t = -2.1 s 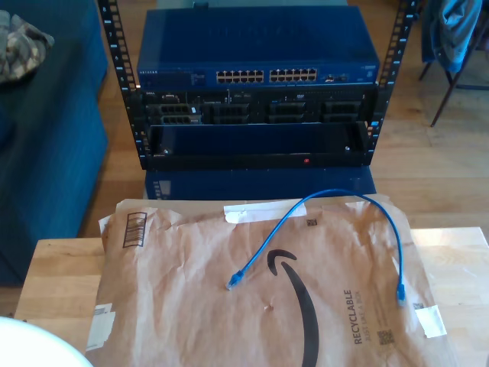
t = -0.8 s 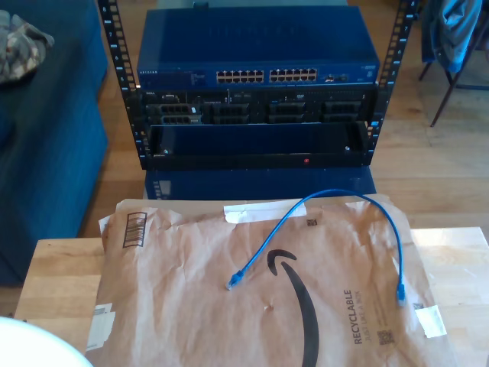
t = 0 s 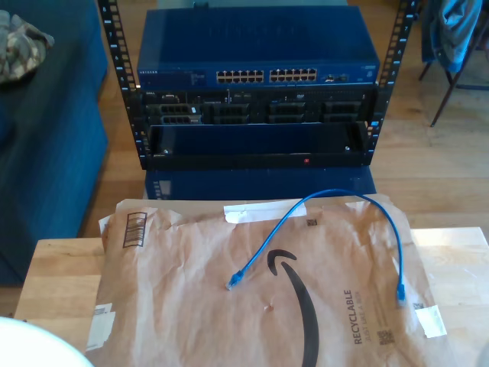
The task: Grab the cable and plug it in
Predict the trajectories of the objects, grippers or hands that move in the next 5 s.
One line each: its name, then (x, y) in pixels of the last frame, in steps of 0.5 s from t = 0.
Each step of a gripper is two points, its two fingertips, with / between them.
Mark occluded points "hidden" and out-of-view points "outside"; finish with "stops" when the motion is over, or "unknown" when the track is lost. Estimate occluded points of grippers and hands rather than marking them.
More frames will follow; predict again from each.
robot's left gripper: outside outside outside outside/(15, 314) (49, 350)/(68, 303) (101, 307)/(118, 265) (105, 298)/(121, 255) stops
robot's right gripper: outside outside outside outside (370, 197)/(403, 240) (309, 167)/(328, 208) (276, 160)/(304, 197) (256, 185)/(296, 213) (245, 230)/(284, 256) (240, 257)/(275, 285) (239, 262)/(270, 292)

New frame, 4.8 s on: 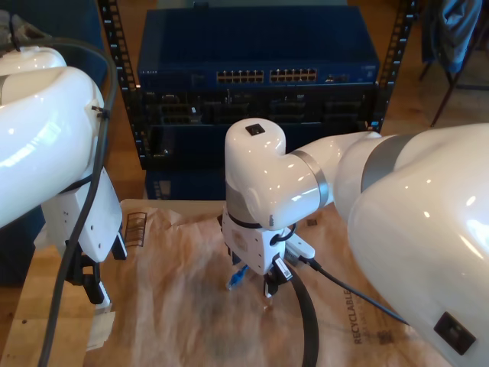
blue ethernet cable: (324, 236) (324, 236) (324, 236) (324, 236) (327, 236) (361, 238) (432, 226) (474, 185) (434, 183) (379, 192) (378, 181)
robot's left gripper: (105, 300)/(121, 257) (105, 300)/(121, 258) (105, 300)/(121, 258) (104, 300)/(121, 258) (104, 300)/(121, 258) (120, 294)/(135, 251) (191, 227)/(197, 183) (225, 187)/(231, 140) (246, 155)/(254, 103) (259, 111)/(267, 52) (263, 75)/(271, 19)
robot's right gripper: (240, 260)/(271, 290) (236, 257)/(264, 287) (239, 262)/(257, 282) (241, 265)/(252, 279) (242, 271)/(246, 277) (266, 248)/(269, 254) (376, 168)/(377, 175) (456, 77)/(457, 86) (403, 66)/(403, 74) (364, 56)/(364, 64) (365, 21)/(364, 29)

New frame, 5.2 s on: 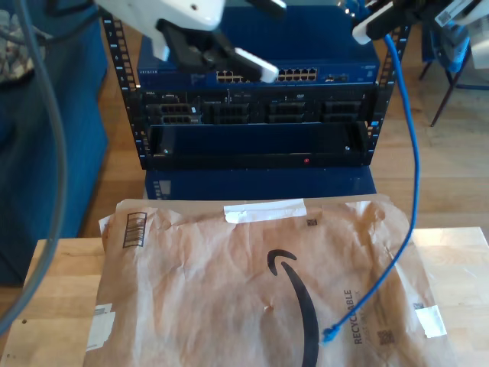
blue ethernet cable: (384, 175) (374, 176) (369, 178) (365, 179) (362, 183) (360, 184) (358, 179) (347, 173) (330, 180) (334, 183) (334, 170)
robot's left gripper: (270, 71)/(280, 14) (301, 35)/outside (309, 31)/outside (309, 39)/outside (312, 35)/outside (317, 27)/(320, 7) (319, 27)/(321, 15) (318, 25)/(319, 18) (292, 30)/(293, 24) outside outside
robot's right gripper: (363, 21)/(362, 29) (352, 17)/(351, 25) (347, 22)/(346, 30) (340, 29)/(340, 37) (337, 34)/(336, 42) (336, 35)/(335, 42) (326, 26)/(325, 34) (326, 29)/(325, 39) outside/(384, 40) outside outside

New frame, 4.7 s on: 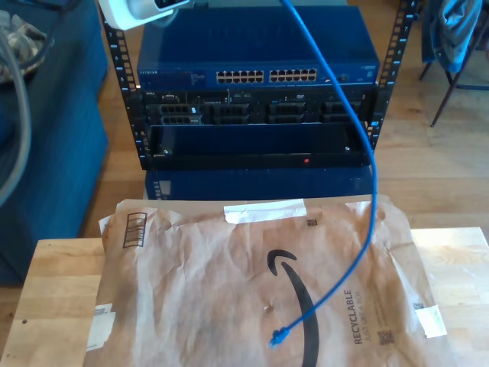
blue ethernet cable: (335, 167) (334, 172) (336, 174) (341, 178) (345, 182) (351, 185) (365, 186) (378, 186) (372, 185) (353, 181) (394, 194)
robot's left gripper: outside outside outside outside outside outside outside outside outside outside/(187, 0) (50, 128)/(65, 117)
robot's right gripper: outside outside outside outside/(275, 12) outside outside outside outside outside outside/(236, 5) (328, 32)/(327, 41)

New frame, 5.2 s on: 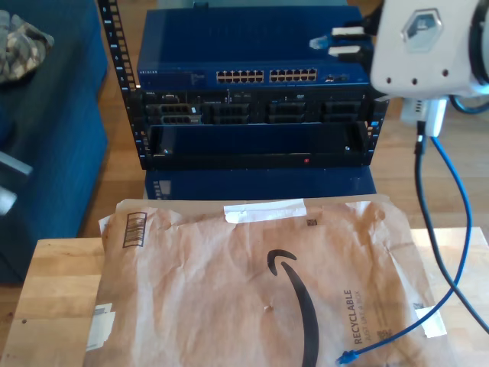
blue ethernet cable: (413, 202) (434, 222) (446, 241) (454, 254) (457, 257) (457, 257) (455, 256) (444, 241) (430, 245) (414, 250) (403, 249)
robot's left gripper: (7, 200)/(22, 177) outside outside outside outside outside outside stops
robot's right gripper: (344, 40)/(342, 49) (370, 65)/(368, 73) (376, 96)/(374, 104) (378, 112)/(376, 119) (380, 117)/(378, 124) (380, 123)/(378, 131) (382, 119)/(380, 126) (381, 105)/(379, 112) (356, 124)/(354, 130) (330, 117)/(330, 123) (329, 150)/(330, 157)

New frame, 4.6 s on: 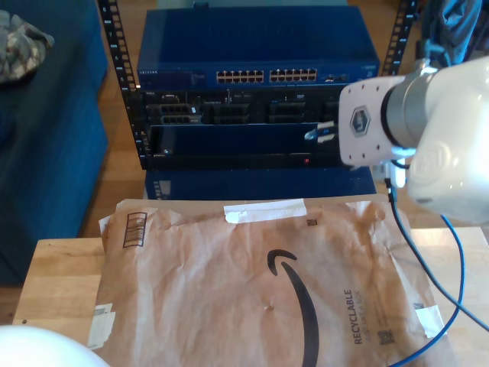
blue ethernet cable: (410, 251) (401, 248) (391, 244) (375, 232) (362, 220) (357, 210) (355, 205) (354, 200) (353, 199) (350, 198) (347, 198)
robot's right gripper: (328, 132)/(328, 138) (329, 144)/(330, 150) (313, 119)/(313, 125) (293, 110)/(293, 115) (293, 86)/(293, 91) (319, 91)/(318, 96) (319, 84)/(318, 88) (318, 82)/(317, 86) (319, 83)/(318, 87) (314, 77)/(313, 82) (316, 75)/(315, 80)

